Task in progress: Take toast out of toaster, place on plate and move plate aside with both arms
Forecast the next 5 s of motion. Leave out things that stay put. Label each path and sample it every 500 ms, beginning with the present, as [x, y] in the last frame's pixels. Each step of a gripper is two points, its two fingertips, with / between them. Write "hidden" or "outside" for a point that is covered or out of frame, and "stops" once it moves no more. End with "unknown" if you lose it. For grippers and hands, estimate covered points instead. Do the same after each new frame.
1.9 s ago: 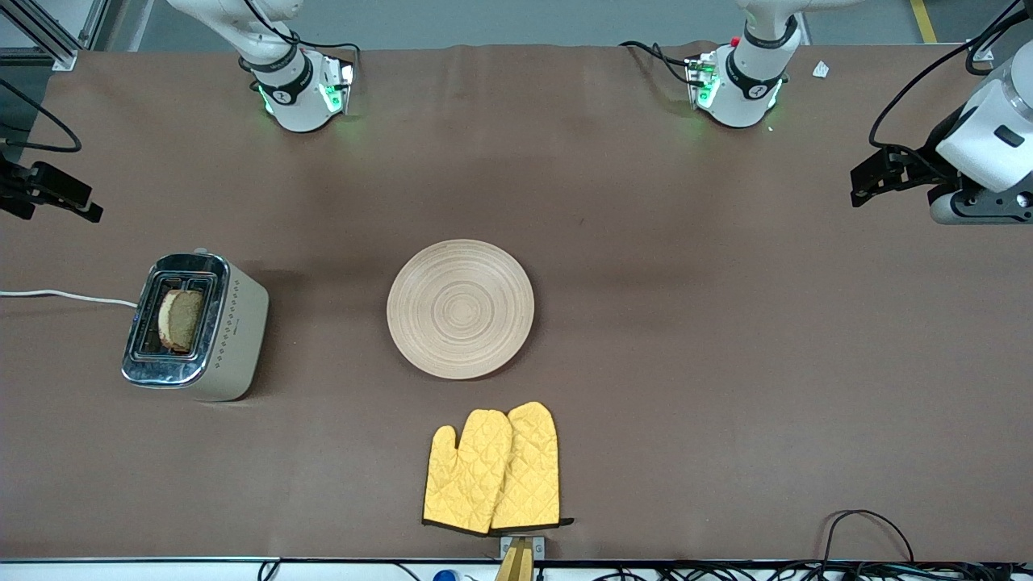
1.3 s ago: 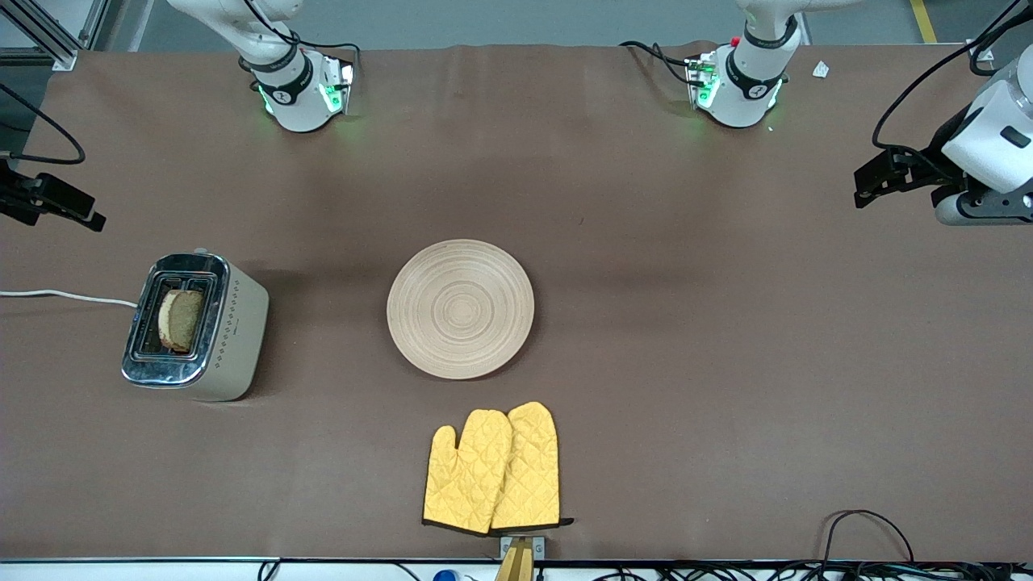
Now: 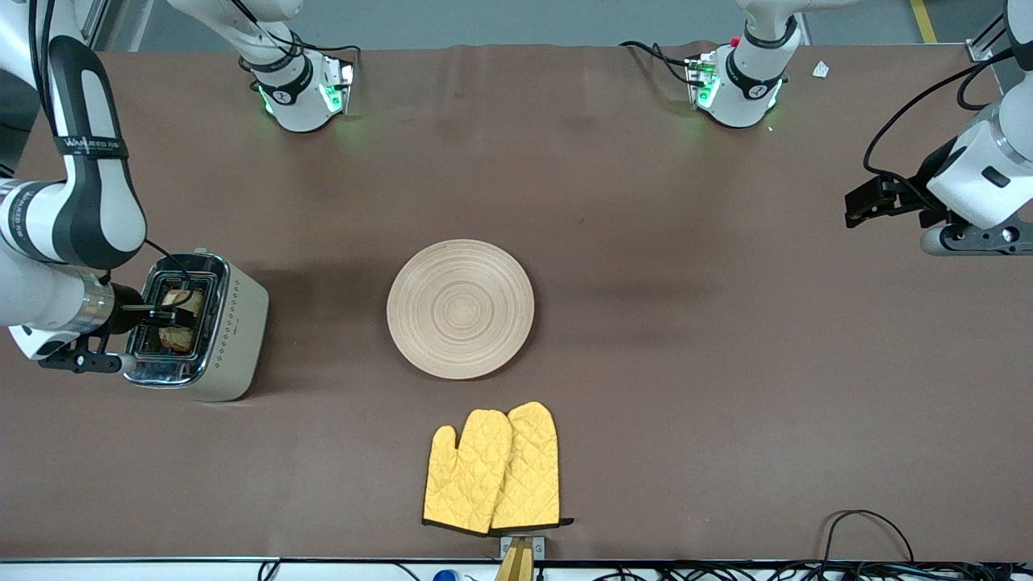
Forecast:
slice of toast: [179, 321] [171, 313] [175, 296] [257, 296] [363, 313] [439, 314] [465, 306] [454, 303] stops
robot's left gripper: [851, 222]/[918, 222] [852, 222]/[919, 222] [854, 222]/[922, 222] [855, 224]/[922, 224] [850, 236]/[916, 236] [846, 247]/[911, 247] [841, 251]/[906, 251] [832, 252]/[895, 253] [778, 277]/[832, 282] [662, 323]/[705, 331] [592, 328]/[619, 338]
robot's right gripper: [162, 320]/[192, 323] [164, 313]/[170, 314] [136, 288]/[140, 288] [232, 290]/[237, 291] [352, 308]/[355, 309] [426, 309]/[429, 310] [448, 305]/[465, 311] [401, 314]/[439, 327] [302, 322]/[347, 335] [179, 313]/[225, 323] [85, 271]/[139, 282]

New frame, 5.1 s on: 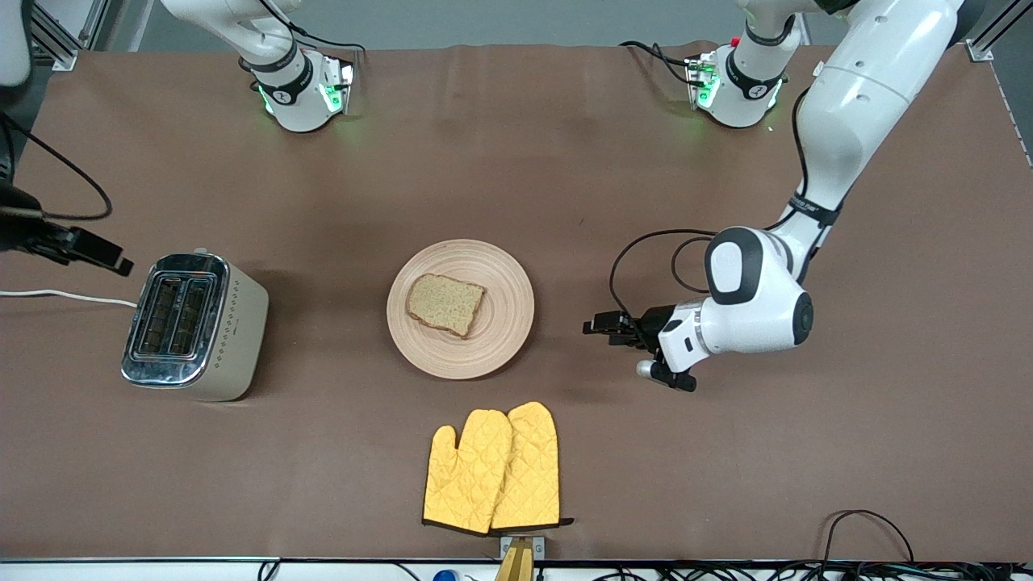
slice of toast: [446, 303] [445, 303] [444, 305] [443, 306] [443, 307] [505, 330] [567, 352] [672, 357] [715, 362] [724, 365] [726, 366]
round wooden plate: [460, 308] [460, 308] [459, 309] [459, 309] [459, 310] [524, 331] [589, 353] [698, 355] [739, 361] [746, 363] [749, 365]
robot's left gripper: [586, 328]/[611, 338] [537, 319]/[554, 326] [528, 315]/[540, 320] [526, 312]/[533, 315] [525, 311]/[527, 312] [545, 339]/[547, 340] [646, 354]/[648, 356] [775, 348]/[776, 349] [808, 349]/[809, 350] [818, 351]/[819, 352] [842, 358]/[855, 365]
robot's right gripper: [73, 261]/[128, 271] [26, 229]/[89, 233] [27, 226]/[92, 229] [25, 223]/[90, 226] stops

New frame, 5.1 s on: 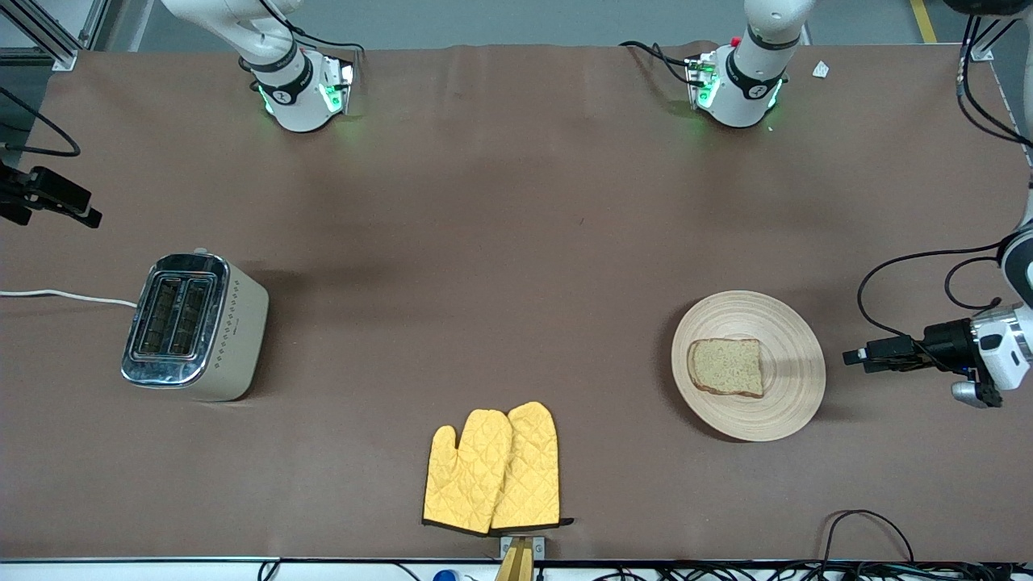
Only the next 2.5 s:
robot's left gripper: [846, 359]/[865, 367] [839, 321]/[884, 325] [842, 270]/[904, 274] [877, 226]/[948, 225] [888, 192]/[956, 188] [884, 187]/[953, 184]

